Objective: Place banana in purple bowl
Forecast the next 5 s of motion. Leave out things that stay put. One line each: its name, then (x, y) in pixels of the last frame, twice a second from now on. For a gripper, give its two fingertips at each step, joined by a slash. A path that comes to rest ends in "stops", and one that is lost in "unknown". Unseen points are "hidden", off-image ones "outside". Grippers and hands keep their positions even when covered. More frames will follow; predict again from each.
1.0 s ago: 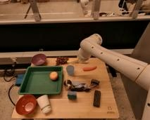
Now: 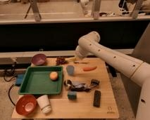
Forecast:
yellow banana: (71, 59) (57, 57) (48, 53) (43, 52) (40, 53) (40, 52) (39, 52) (39, 52) (38, 52) (37, 52) (37, 53)
robot's right gripper: (76, 60)/(76, 59) (64, 57)/(63, 56) (53, 53)/(53, 53) (49, 53)/(49, 52) (47, 54)/(46, 53) (45, 53)/(45, 52) (44, 53)/(44, 52) (44, 52)/(44, 51) (43, 53)/(43, 52) (43, 53)/(42, 52) (42, 55)/(42, 53)

